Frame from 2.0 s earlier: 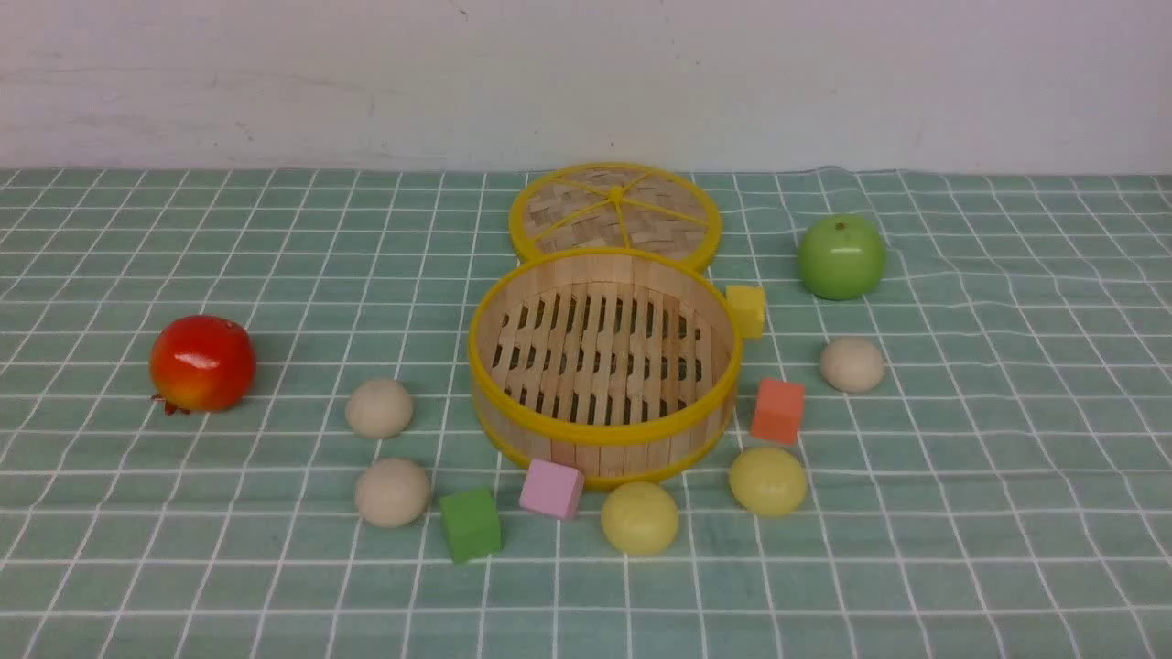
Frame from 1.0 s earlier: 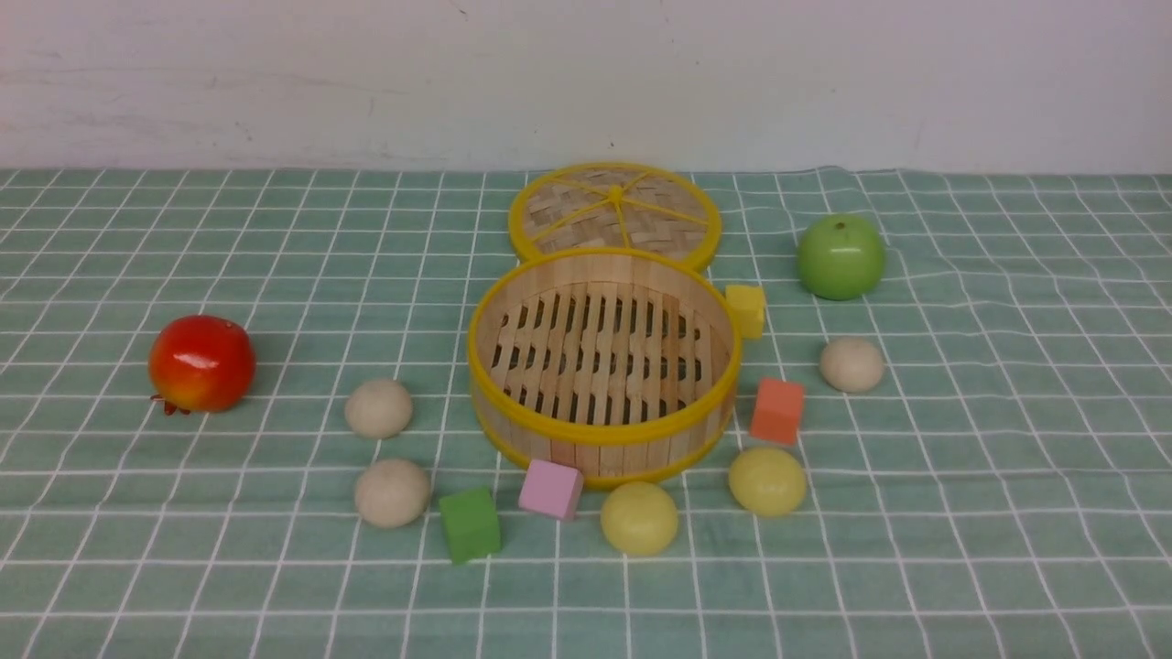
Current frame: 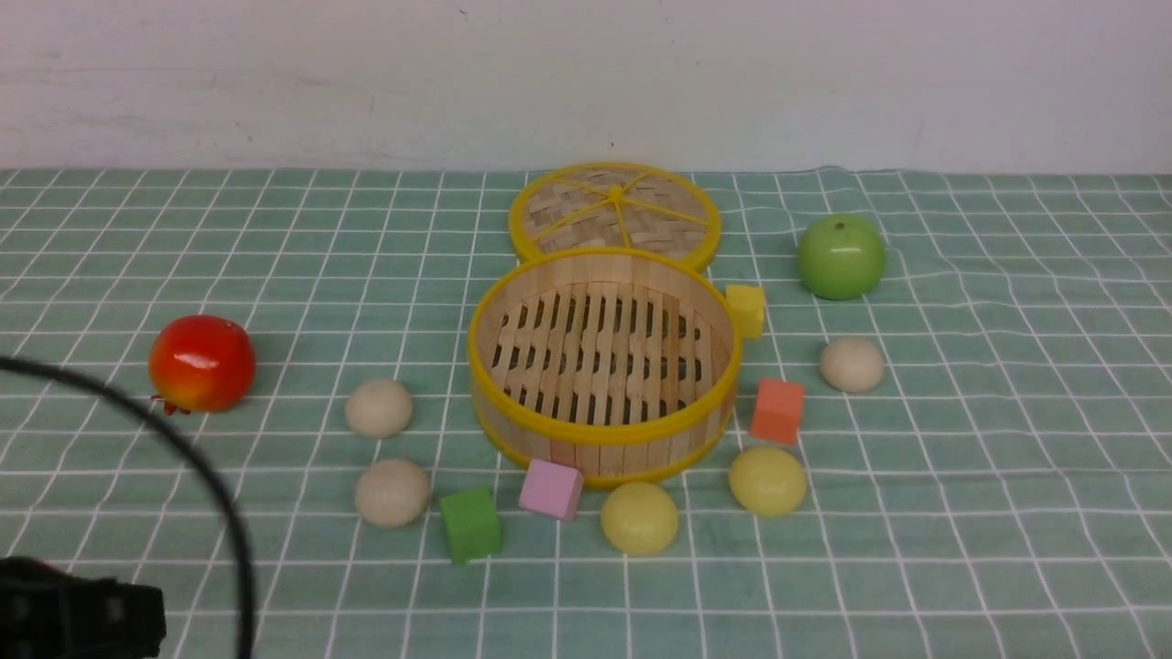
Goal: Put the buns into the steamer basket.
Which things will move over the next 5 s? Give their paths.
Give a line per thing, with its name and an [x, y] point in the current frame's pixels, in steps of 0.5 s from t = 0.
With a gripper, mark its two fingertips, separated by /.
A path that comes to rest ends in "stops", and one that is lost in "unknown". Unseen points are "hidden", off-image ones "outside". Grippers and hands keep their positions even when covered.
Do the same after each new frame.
white bun: [392, 492] [392, 492] [392, 492] [414, 463] [472, 384] [626, 306] [650, 320] stops
robot's left gripper: [144, 619]/[144, 619] [373, 522]/[373, 522] [374, 468]/[400, 473] [382, 478]/[407, 483] [459, 372]/[460, 372] [625, 292]/[626, 293] [645, 308]/[657, 311] [556, 224]/[589, 231] [344, 359]/[345, 359] [356, 370]/[393, 374] [379, 386]/[381, 386]

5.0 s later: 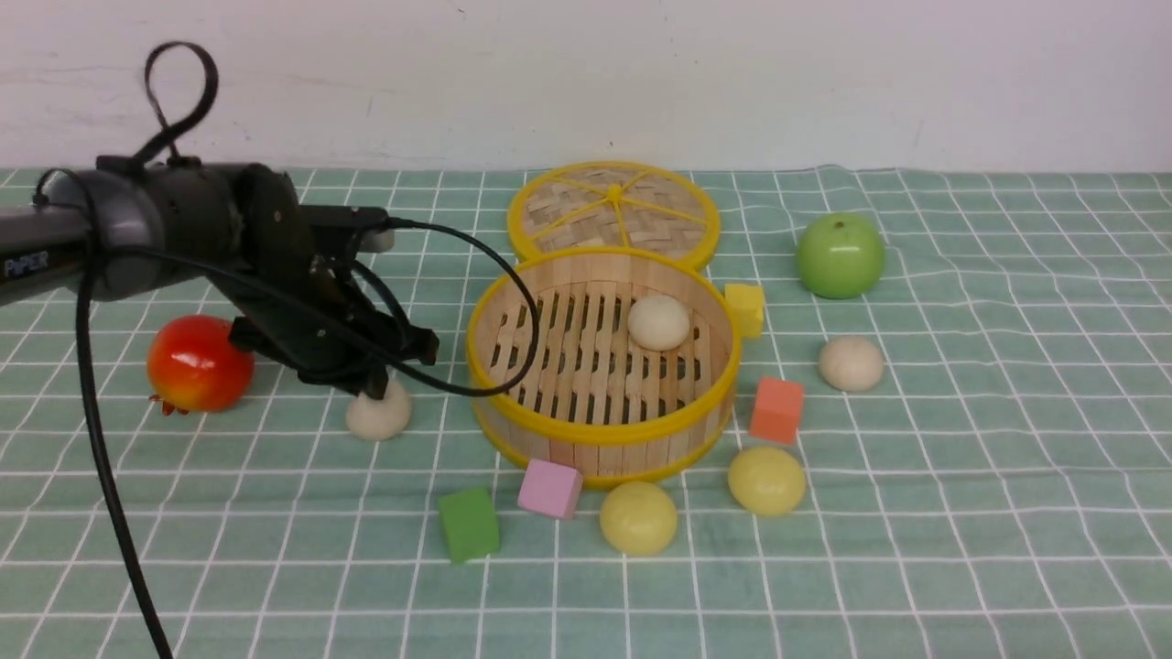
white bun: [379, 408] [519, 280] [567, 288] [574, 295] hidden hidden hidden hidden [575, 295] stops
yellow bun: [639, 518] [639, 518] [639, 518] [639, 518] [639, 518] [639, 518] [637, 522] [638, 453] [610, 340] [524, 333] [519, 325]
robot's left gripper: [379, 386]/[381, 386] [545, 212]/[545, 212] [576, 267]/[583, 268] [553, 222]/[605, 230] [623, 449]/[623, 449] [648, 461]/[672, 478] [638, 489]/[668, 510] [646, 489]/[646, 489] [574, 245]/[575, 245] [509, 311]/[510, 311] [483, 228]/[539, 249]

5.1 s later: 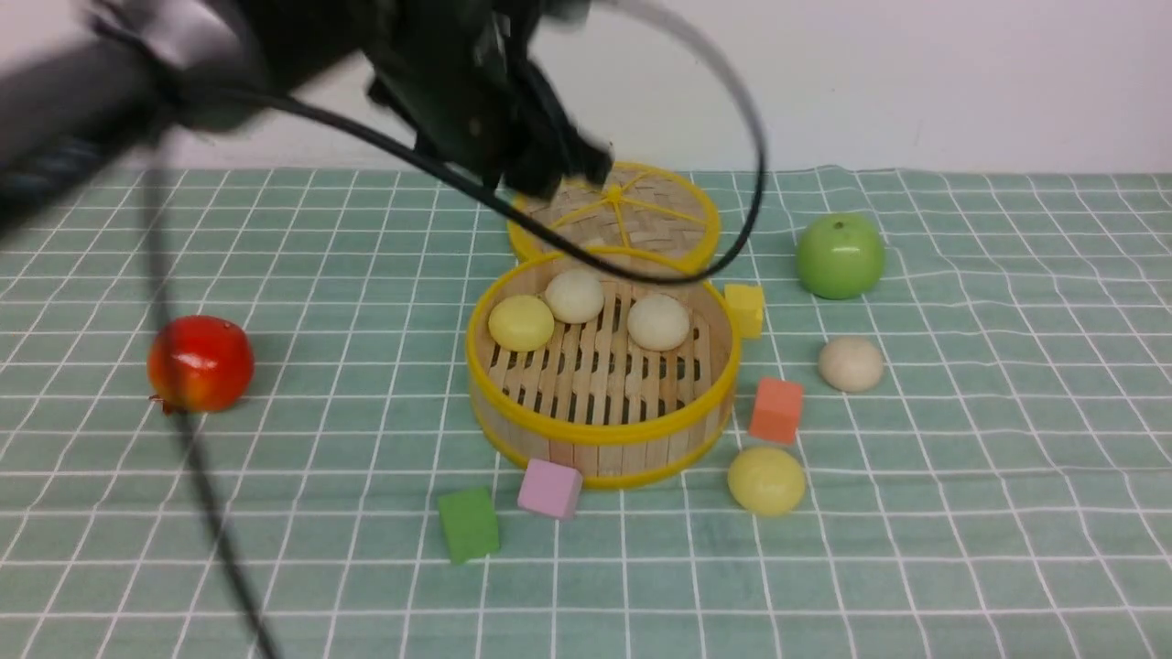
yellow bun: [767, 480] [767, 480] [767, 480] [767, 480] [767, 480] [767, 480] [767, 480] [721, 450] [674, 420] [628, 390] [623, 392]
robot's left gripper: [499, 165]/[548, 184] [370, 251]/[370, 251] [230, 560]/[230, 560] [231, 563]/[231, 563] stops
robot's right gripper: outside outside outside outside outside [974, 521]/[978, 520] [766, 447]/[799, 436] [749, 458]/[778, 449] [722, 355]/[725, 354] [622, 363]/[631, 360] [658, 278]/[719, 251]

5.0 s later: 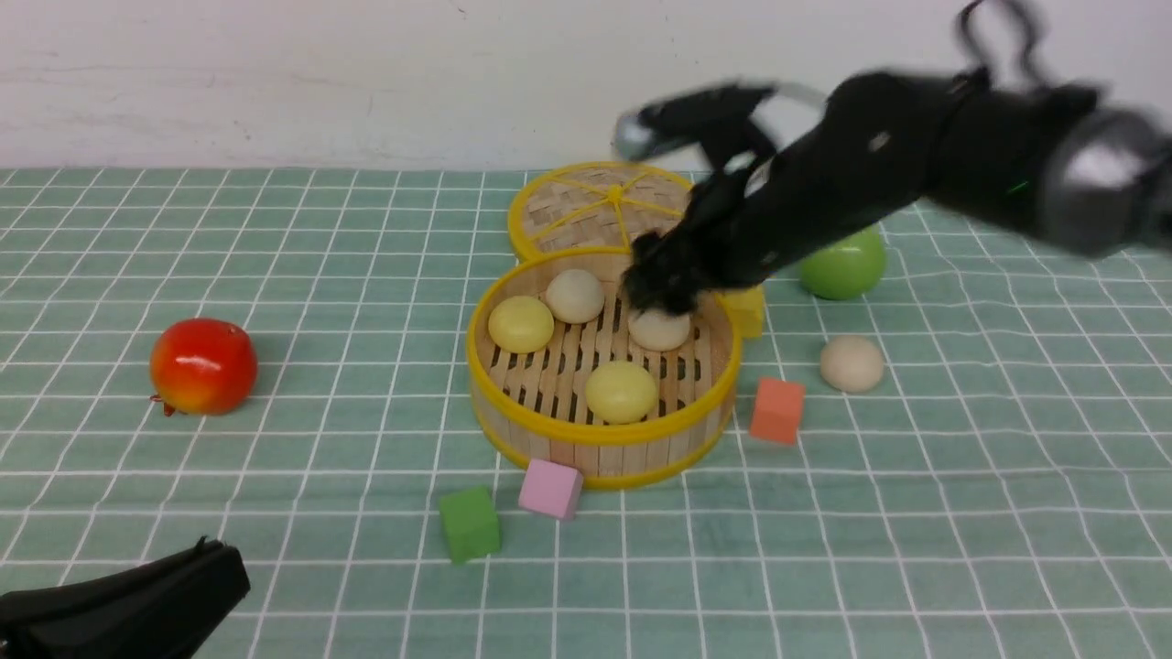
white bun: [852, 364] [852, 364] [852, 364] [822, 334] [690, 299] [545, 356] [543, 370] stops
robot's left gripper: [229, 565]/[234, 568] [228, 569]/[236, 574] [228, 570]/[236, 574] [227, 569]/[238, 575] [226, 568]/[239, 576] [224, 568]/[240, 576] [224, 568]/[241, 577] [223, 567]/[242, 577] [223, 567]/[242, 578] [222, 569]/[243, 581] [223, 577]/[245, 589]
robot's right gripper: [634, 297]/[694, 272] [855, 319]/[891, 315] [834, 343]/[866, 340] [851, 345]/[854, 344] [661, 267]/[664, 267] [540, 339]/[544, 337] [531, 352]/[568, 332] [736, 299]/[767, 283] [977, 413]/[977, 413] outside outside

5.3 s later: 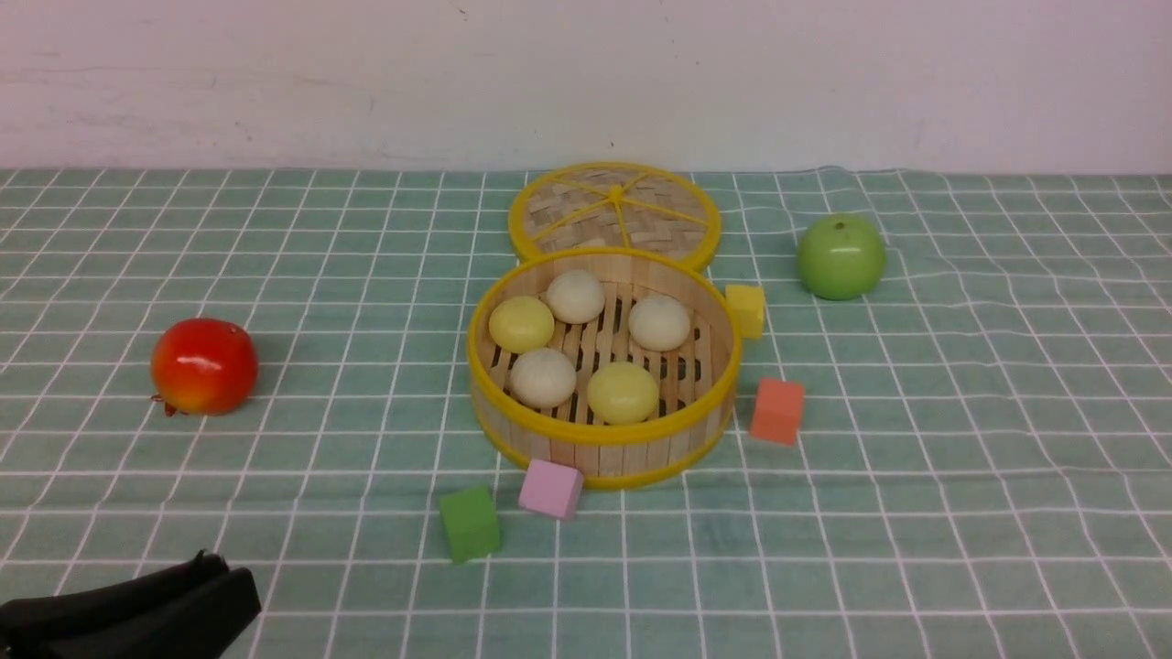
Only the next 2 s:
robot's left gripper: [223, 578]/[247, 591] [222, 578]/[248, 591] [38, 601]/[48, 601] outside outside

